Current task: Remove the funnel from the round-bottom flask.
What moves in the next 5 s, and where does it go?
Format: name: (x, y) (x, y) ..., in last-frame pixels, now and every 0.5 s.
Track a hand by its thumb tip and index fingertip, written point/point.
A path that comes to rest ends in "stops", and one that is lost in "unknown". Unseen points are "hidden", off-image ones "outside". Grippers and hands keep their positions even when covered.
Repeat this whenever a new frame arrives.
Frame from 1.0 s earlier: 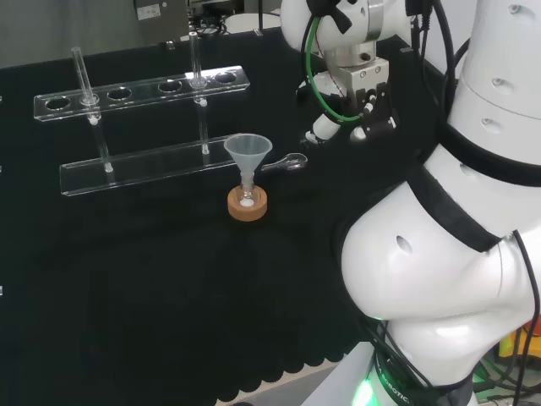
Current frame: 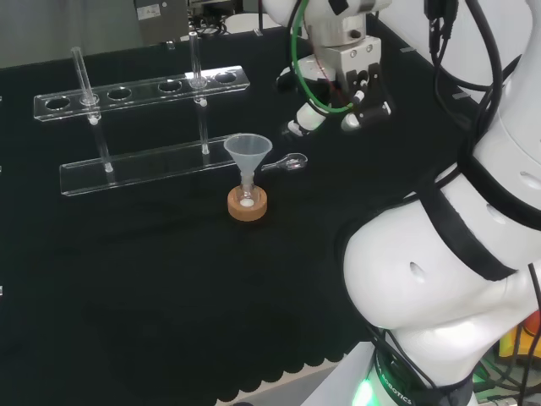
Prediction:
translucent plastic funnel: (248, 156) (248, 156) (248, 156) (248, 156) (248, 156) (248, 156) (248, 156) (247, 154) (246, 145) (247, 131) (248, 118)
white and black robot hand: (287, 134)/(281, 89) (262, 141)/(259, 94) (245, 145)/(240, 100) (238, 156)/(229, 113) (238, 163)/(225, 122) (243, 168)/(227, 130) (247, 173)/(230, 138) (246, 172)/(233, 139) (247, 165)/(236, 132) (247, 151)/(237, 118) (245, 138)/(238, 104)

